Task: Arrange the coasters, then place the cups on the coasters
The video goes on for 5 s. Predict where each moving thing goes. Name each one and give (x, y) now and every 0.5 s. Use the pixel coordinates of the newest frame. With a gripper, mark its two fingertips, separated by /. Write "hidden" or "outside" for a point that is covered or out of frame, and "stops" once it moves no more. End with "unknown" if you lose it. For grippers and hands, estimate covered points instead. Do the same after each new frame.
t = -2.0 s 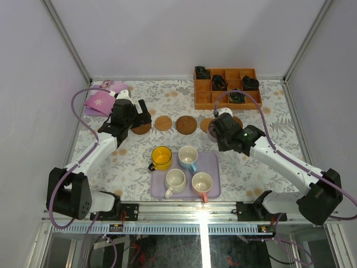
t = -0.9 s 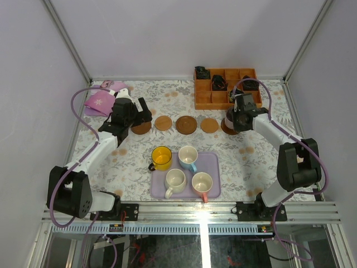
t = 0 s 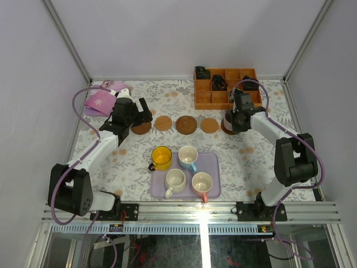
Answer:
robot's left gripper: (133, 119)/(151, 113) (133, 119)/(151, 113) (133, 119)/(151, 114) (133, 119)/(151, 114) (133, 119)/(151, 114) (133, 119)/(151, 113) (133, 118)/(151, 113) (134, 121)/(151, 116) (135, 123)/(152, 118) (135, 124)/(152, 119) (136, 128)/(153, 123)
robot's right gripper: (235, 131)/(237, 131) (235, 131)/(237, 131) (231, 129)/(240, 129) (229, 129)/(240, 129) (227, 131)/(238, 131) (227, 132)/(238, 132) (215, 145)/(231, 142) (212, 173)/(229, 168) (206, 196)/(221, 187) (201, 203)/(216, 192) (202, 206)/(215, 197)

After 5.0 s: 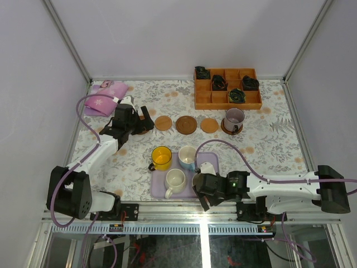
pink mug: (202, 185) (202, 182) (207, 177) (212, 162) hidden hidden hidden hidden hidden (211, 118) (211, 118)
robot's right gripper: (202, 205)/(215, 197) (206, 198)/(209, 196) (212, 197)/(214, 196) (215, 169)/(217, 168) (210, 142)/(213, 141) (212, 130)/(214, 129) (210, 128)/(212, 128) (211, 129)/(213, 129) (210, 131)/(212, 131) (209, 131)/(212, 131) (204, 129)/(216, 129)

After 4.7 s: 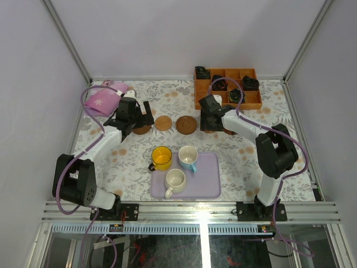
yellow mug: (161, 158) (161, 158) (161, 158) (161, 158) (161, 158) (161, 158) (161, 158) (162, 158) (164, 157) (164, 155) (163, 151)
robot's left gripper: (135, 122)/(153, 118) (135, 123)/(153, 119) (135, 123)/(153, 119) (136, 122)/(154, 119) (140, 135)/(158, 134) (140, 156)/(158, 155) (136, 166)/(152, 165) (139, 168)/(155, 168) (143, 167)/(158, 169) (156, 166)/(159, 167) (158, 166)/(160, 167)
robot's right gripper: (205, 129)/(215, 129) (205, 129)/(216, 129) (207, 128)/(218, 128) (203, 132)/(217, 131) (200, 139)/(214, 136) (201, 136)/(216, 132) (201, 134)/(215, 130) (200, 136)/(215, 133) (200, 139)/(214, 135) stops

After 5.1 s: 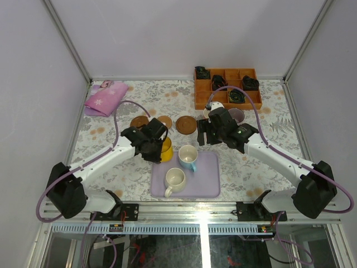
yellow mug: (163, 149) (175, 131) (185, 116) (187, 113) hidden hidden hidden hidden (186, 119) stops
robot's left gripper: (157, 161)/(159, 161) (163, 138)/(165, 138) (180, 127)/(182, 127) (183, 124)/(185, 124) (180, 131)/(182, 130) (182, 130)/(184, 130) (183, 130)/(185, 130) (182, 130)/(187, 130) (180, 130)/(186, 130) (167, 130)/(183, 128) (157, 149)/(174, 148)
robot's right gripper: (198, 139)/(213, 136) (207, 132)/(221, 131) (211, 130)/(226, 129) (218, 128)/(233, 126) (225, 126)/(242, 124) (226, 127)/(242, 125) (226, 127)/(242, 125) (225, 127)/(242, 126) (224, 128)/(240, 126) (218, 131)/(234, 128) (202, 131)/(212, 125)

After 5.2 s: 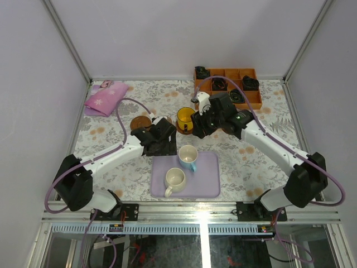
robot's left gripper: (158, 153)/(173, 153) (160, 165)/(175, 166) (163, 173)/(178, 174) (161, 163)/(177, 163) (158, 159)/(174, 158) (154, 154)/(170, 154) (155, 147)/(171, 150) (161, 150)/(176, 154) (167, 153)/(181, 160) (174, 152)/(184, 161) (180, 154)/(188, 163)
robot's right gripper: (193, 133)/(200, 127) (189, 147)/(194, 142) (187, 147)/(192, 141) (187, 148)/(192, 142) (185, 154)/(190, 148) (188, 153)/(190, 152) (198, 149)/(198, 149) (194, 152)/(206, 150) (198, 142)/(215, 142) (213, 128)/(231, 131) (212, 128)/(231, 131)

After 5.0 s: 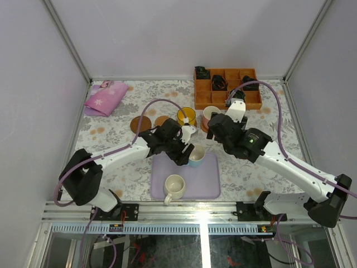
light blue mug: (195, 155) (195, 155) (195, 155) (187, 139) (179, 123) (163, 113) (161, 113) (161, 114) (160, 116) stops
robot's left gripper: (180, 154)/(188, 163) (185, 160)/(189, 165) (187, 162)/(188, 163) (186, 159)/(187, 161) (179, 137)/(181, 138) (161, 122)/(163, 122) (161, 122)/(163, 122) (160, 121)/(162, 120) (160, 124)/(162, 124) stops
robot's right gripper: (212, 129)/(231, 131) (211, 130)/(230, 131) (210, 130)/(229, 131) (209, 130)/(228, 131) (215, 120)/(233, 121) (219, 114)/(237, 114) (215, 116)/(232, 116) (212, 118)/(229, 118) (210, 120)/(226, 119) stops

